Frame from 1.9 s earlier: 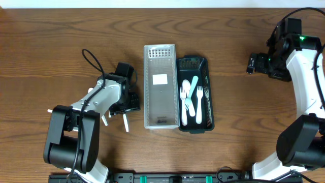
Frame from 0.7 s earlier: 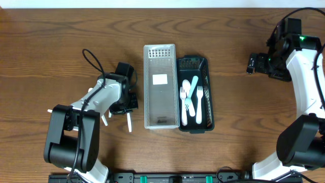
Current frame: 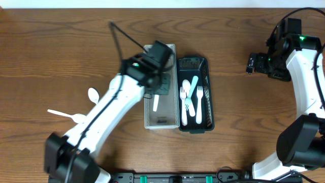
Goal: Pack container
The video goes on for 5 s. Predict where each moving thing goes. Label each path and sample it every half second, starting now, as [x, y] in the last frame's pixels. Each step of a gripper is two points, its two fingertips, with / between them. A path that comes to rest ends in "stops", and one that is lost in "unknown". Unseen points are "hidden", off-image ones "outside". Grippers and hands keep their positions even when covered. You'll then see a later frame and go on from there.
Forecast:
white plastic spoon: [158, 91] [159, 102] stops
white plastic spoon: [112, 98] [112, 98] [112, 98] [112, 98] [112, 98] [112, 98] [114, 98] [116, 99] [120, 90] [140, 90] [158, 95]
robot's left gripper: [159, 86]/[159, 86] [151, 93]/[162, 95] [103, 67]/[128, 67] [101, 88]/[123, 87] [106, 92]/[126, 92] [107, 95]/[127, 95] [113, 96]/[120, 96] [116, 97]/[117, 97] [117, 92]/[118, 92] [156, 76]/[157, 76] [156, 88]/[164, 88]

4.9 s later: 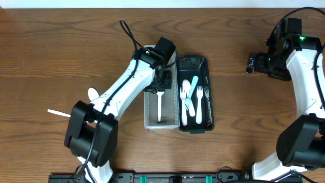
white plastic spoon: [98, 106] [98, 106] [98, 106] [98, 106] [98, 106] [98, 106] [100, 107] [108, 96] hidden [169, 96] [169, 96]
robot's left gripper: [160, 88]/[160, 88] [143, 85]/[158, 85] [75, 83]/[95, 72] [88, 106]/[105, 96] [92, 108]/[109, 99] [95, 107]/[107, 101] [101, 105]/[102, 105] [103, 102]/[103, 102] [147, 77]/[148, 77] [158, 87]/[163, 88] [145, 82]/[156, 84]

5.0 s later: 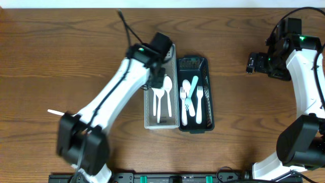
white plastic spoon: [69, 116] [69, 116] [69, 116] [69, 116] [69, 116] [69, 116] [70, 120] [86, 102] [128, 82] [155, 89] [156, 95]
robot's left gripper: [142, 80]/[154, 82] [42, 101]/[57, 74] [54, 129]/[61, 106] [63, 130]/[72, 109] [65, 127]/[73, 109] [68, 122]/[71, 115] [70, 120]/[70, 119] [76, 99]/[76, 99] [141, 77]/[141, 77] [154, 89]/[155, 89] [150, 88]/[159, 89]

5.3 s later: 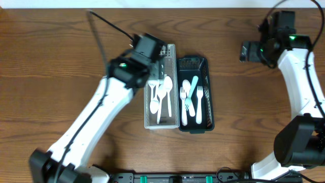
robot's left gripper: [128, 63]/[155, 64] [77, 48]/[105, 41] [74, 70]/[104, 63] [73, 109]/[103, 103] [74, 116]/[104, 111] [74, 116]/[104, 111] [74, 116]/[104, 111] [74, 116]/[104, 111] [74, 116]/[104, 111] [73, 116]/[103, 111] [62, 126]/[93, 119]
robot's right gripper: [240, 51]/[266, 53] [234, 27]/[261, 28] [251, 50]/[282, 53] [249, 113]/[281, 114] [247, 128]/[277, 129] [247, 128]/[277, 129] [242, 109]/[271, 109] [235, 102]/[263, 101] stops

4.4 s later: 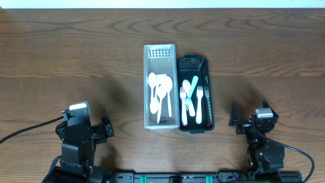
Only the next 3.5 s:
robot's left gripper: [74, 116]/[104, 111] [60, 130]/[90, 121] [80, 102]/[109, 103] [91, 102]/[118, 105] stops

